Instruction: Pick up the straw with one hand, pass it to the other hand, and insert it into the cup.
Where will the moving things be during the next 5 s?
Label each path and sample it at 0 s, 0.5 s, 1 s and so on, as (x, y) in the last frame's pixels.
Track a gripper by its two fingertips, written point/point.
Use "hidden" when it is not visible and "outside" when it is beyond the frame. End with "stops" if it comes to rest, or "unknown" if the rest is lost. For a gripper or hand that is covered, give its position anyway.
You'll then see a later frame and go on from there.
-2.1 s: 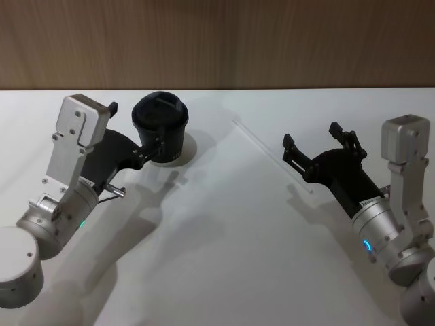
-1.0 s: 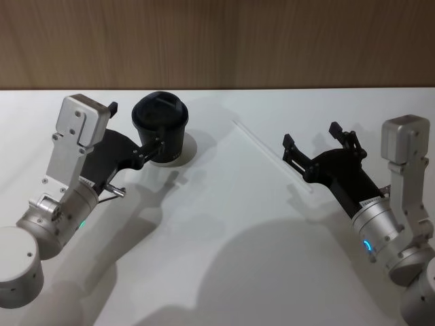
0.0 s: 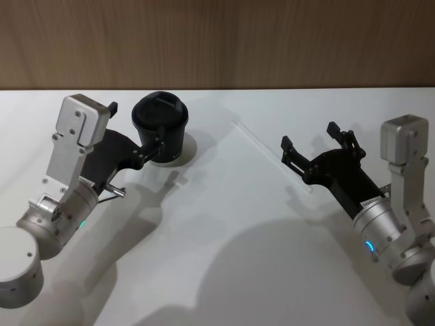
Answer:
robot's right gripper: (286, 139)/(331, 125) (273, 150)/(314, 129) (274, 154)/(312, 134) (279, 159)/(315, 140) (281, 165)/(315, 145) (280, 172)/(314, 152) (279, 178)/(311, 157) (283, 175)/(306, 160) (286, 177)/(297, 170) (286, 177)/(293, 173) (291, 172)/(295, 170)

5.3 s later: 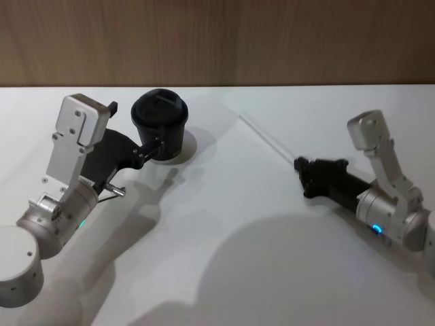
translucent white straw: (278, 145) (285, 106) (283, 70) (268, 52) (254, 47) (244, 50) (241, 50) stops
robot's left gripper: (115, 104)/(161, 128) (115, 104)/(161, 128) (115, 104)/(161, 128) (123, 94)/(168, 117) (136, 72)/(181, 92) (145, 50)/(187, 62) (163, 33)/(195, 34) (197, 17)/(219, 10) (215, 10)/outside (224, 2)/outside outside
robot's right gripper: (297, 162)/(299, 161) (306, 125)/(308, 124) (307, 95)/(308, 94) (291, 73)/(293, 72) (273, 69)/(274, 68) (264, 73)/(265, 72) (262, 74)/(263, 73) stops

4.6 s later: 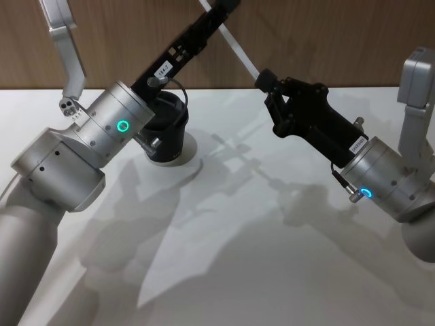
translucent white straw: (239, 50) (238, 50) (226, 50) (204, 46) (167, 35) (146, 30) (140, 36) (134, 41) (134, 51) (138, 62) (144, 79)
robot's left gripper: (224, 1)/outside outside (219, 2)/(220, 2) (196, 2)/(197, 2) outside outside (139, 1)/(141, 2) (134, 11)/(136, 12) (138, 23)/(140, 23) (143, 33)/(144, 33) (150, 61)/(161, 65)
robot's right gripper: (261, 75)/(262, 74) (261, 75)/(262, 74) (253, 77)/(265, 68) (243, 83)/(272, 61) (240, 86)/(277, 59) stops

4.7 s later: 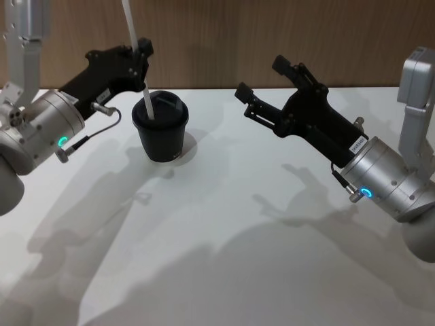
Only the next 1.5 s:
translucent white straw: (140, 66) (146, 87) (146, 99) (145, 102)
robot's left gripper: (147, 45)/(149, 46) (149, 68)/(166, 75) (129, 77)/(165, 91) (116, 84)/(157, 99)

